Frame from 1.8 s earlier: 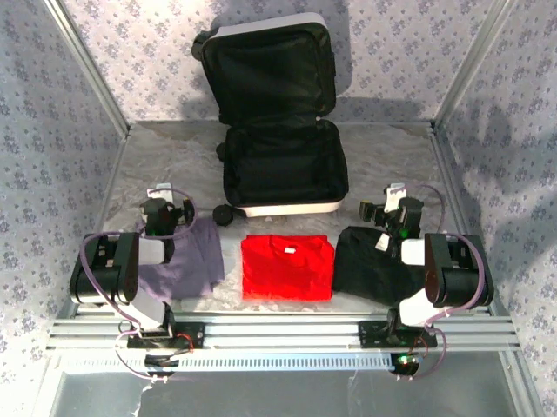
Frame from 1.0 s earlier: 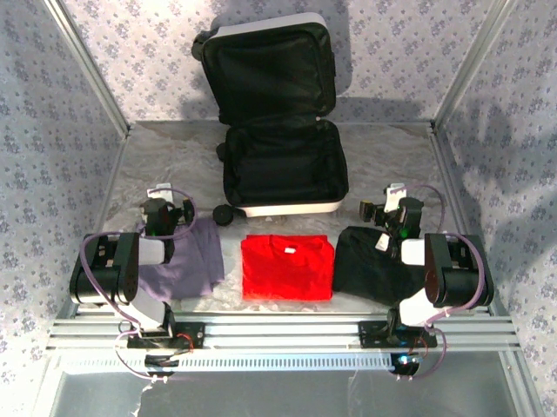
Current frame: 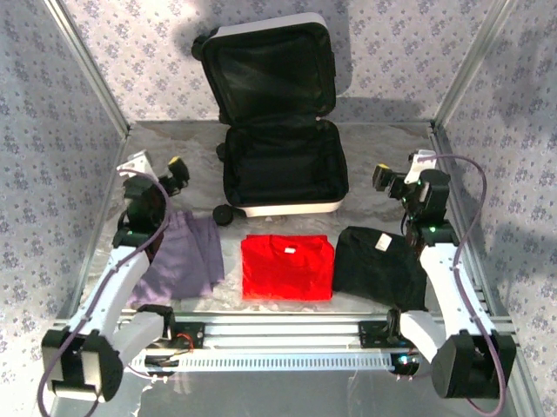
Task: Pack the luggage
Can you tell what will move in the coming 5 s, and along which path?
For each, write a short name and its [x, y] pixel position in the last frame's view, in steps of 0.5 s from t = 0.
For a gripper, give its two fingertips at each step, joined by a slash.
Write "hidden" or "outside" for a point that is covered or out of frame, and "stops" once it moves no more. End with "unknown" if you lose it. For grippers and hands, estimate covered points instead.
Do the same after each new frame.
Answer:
red folded shirt: [287, 268] [287, 268] [287, 268] [286, 267] [282, 265] [282, 265] [283, 265] [283, 263] [287, 255] [290, 241] [291, 199]
robot's left gripper: [144, 174]/[175, 161] [208, 233]/[236, 226] [231, 264]/[257, 260] [242, 266]/[263, 262] [236, 258]/[256, 253] [235, 266]/[257, 262] [237, 271]/[257, 268] [240, 270]/[255, 268] [268, 262]/[269, 262] [274, 237]/[276, 237] [276, 188]/[277, 188]
robot's right gripper: [382, 167]/[415, 171] [321, 244]/[348, 245] [312, 262]/[336, 262] [300, 258]/[323, 258] [291, 249]/[315, 249] [298, 255]/[326, 255] [298, 263]/[323, 262] [303, 262]/[320, 261] [299, 262]/[302, 261] [304, 235]/[307, 235] [306, 190]/[308, 190]

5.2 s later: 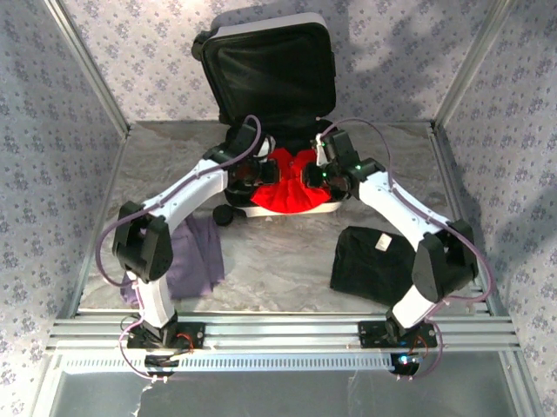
red folded shirt: [291, 182] [287, 170] stops
black folded shirt: [379, 266] [379, 266] [379, 266] [379, 266] [379, 266] [379, 266] [332, 259] [332, 259] [332, 259] [318, 257] [305, 255]
robot's left gripper: [275, 178]/[276, 178] [269, 165]/[271, 165] [255, 161]/[266, 159] [249, 145]/[262, 142] [280, 191]/[293, 192] [282, 204]/[295, 207] [276, 213]/[289, 215] [268, 250]/[285, 252] [282, 263]/[297, 263] [275, 261]/[291, 260] [252, 260]/[270, 259]
robot's right gripper: [304, 177]/[306, 177] [302, 165]/[304, 165] [301, 159]/[313, 161] [307, 149]/[325, 151] [330, 214]/[349, 216] [332, 260]/[352, 264] [286, 267]/[303, 263] [329, 239]/[351, 243] [351, 257]/[373, 266] [332, 257]/[352, 263] [328, 243]/[350, 248]

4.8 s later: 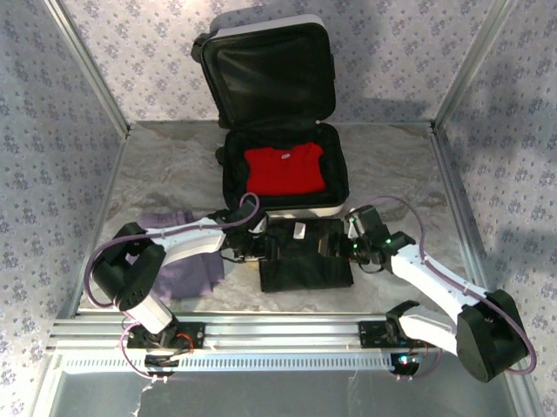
black folded shirt: [305, 255] [305, 255] [299, 255] [293, 255] [296, 246] [294, 214] [290, 164] [286, 161] stops
robot's left gripper: [257, 259]/[274, 257] [251, 261]/[269, 260] [253, 261]/[270, 259] [263, 259]/[274, 258] [274, 248]/[274, 248] [269, 212]/[269, 212] [270, 163]/[270, 163] [263, 164]/[263, 164] [245, 150]/[258, 147] [264, 145]/[276, 143] [260, 152]/[272, 150]
robot's right gripper: [323, 248]/[345, 253] [327, 251]/[349, 255] [322, 253]/[343, 254] [310, 251]/[322, 252] [315, 246]/[318, 246] [316, 210]/[318, 210] [311, 156]/[314, 156] [309, 158]/[311, 159] [308, 141]/[320, 143] [306, 138]/[316, 140] [304, 138]/[314, 141]

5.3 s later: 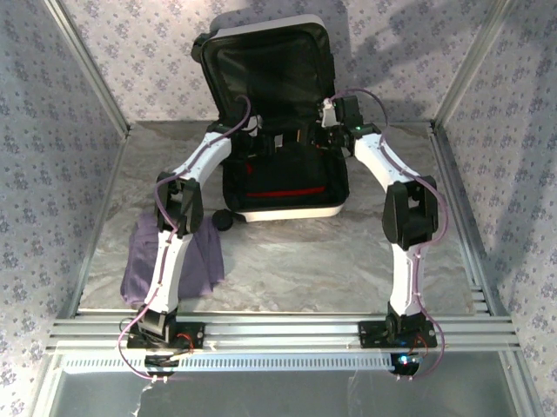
purple folded garment: [173, 258] [173, 258] [173, 258] [173, 258] [173, 258] [173, 258] [169, 246] [164, 233] stops
robot's left gripper: [261, 154]/[272, 151] [262, 154]/[273, 151] [262, 153]/[273, 151] [267, 144]/[279, 142] [224, 180]/[239, 178] [187, 229]/[201, 222] [181, 229]/[192, 218] [165, 203]/[173, 192] [148, 190]/[160, 180] [146, 229]/[158, 216] [147, 250]/[159, 235]
robot's right gripper: [300, 137]/[309, 140] [303, 147]/[312, 150] [303, 148]/[313, 151] [291, 167]/[301, 168] [292, 169]/[302, 170] [275, 165]/[285, 163] [256, 186]/[267, 183] [233, 206]/[243, 202] [209, 231]/[220, 226] [193, 206]/[207, 197] [184, 208]/[198, 197]

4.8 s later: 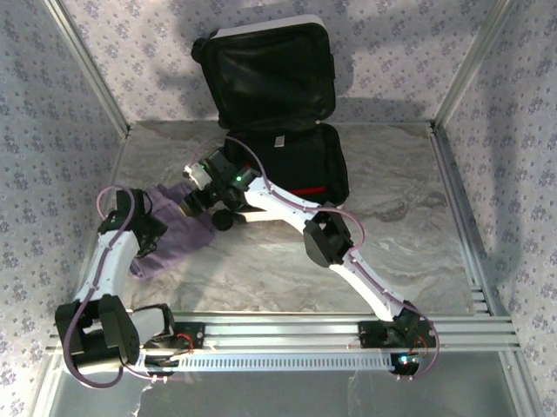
purple folded garment: [164, 229] [164, 229] [164, 229] [164, 229] [166, 235] [175, 240] stops
robot's left gripper: [145, 245]/[157, 231] [149, 257]/[161, 242] [139, 257]/[151, 241] [142, 260]/[153, 244] [137, 260]/[149, 243] [143, 264]/[154, 248] [143, 262]/[156, 245] [144, 249]/[159, 232] [146, 251]/[161, 234] stops
robot's right gripper: [185, 208]/[199, 197] [181, 208]/[196, 197] [179, 211]/[193, 198] [178, 226]/[193, 212] [183, 246]/[194, 232] [200, 259]/[210, 246] [213, 260]/[227, 248] [206, 249]/[225, 242] [195, 248]/[214, 243] [183, 248]/[202, 244] [190, 246]/[195, 245]

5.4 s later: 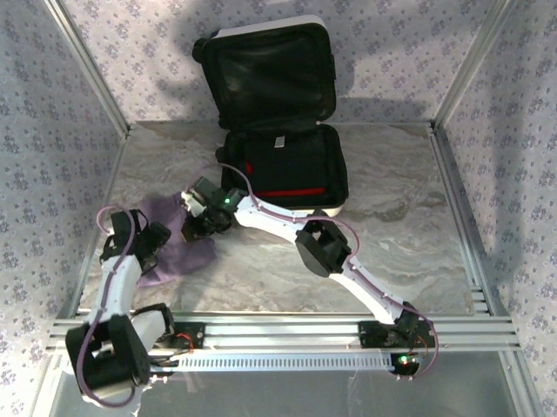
purple folded garment: [173, 238] [194, 214] [215, 191] [239, 173] [267, 166] [280, 163] stops
robot's left gripper: [150, 251]/[163, 233] [140, 245]/[153, 227] [139, 248]/[152, 230] [139, 249]/[152, 230] [139, 249]/[152, 231] [151, 236]/[164, 219] [183, 209]/[200, 198] [208, 211]/[226, 203] [207, 206]/[225, 199] [209, 204]/[226, 198] [212, 204]/[228, 198]
robot's right gripper: [186, 237]/[189, 236] [189, 212]/[192, 211] [210, 182]/[212, 180] [246, 154]/[249, 153] [288, 150]/[291, 149] [303, 162]/[313, 160] [307, 143]/[325, 139] [281, 142]/[295, 140] [286, 154]/[300, 154] [291, 138]/[307, 136] [319, 82]/[339, 80]

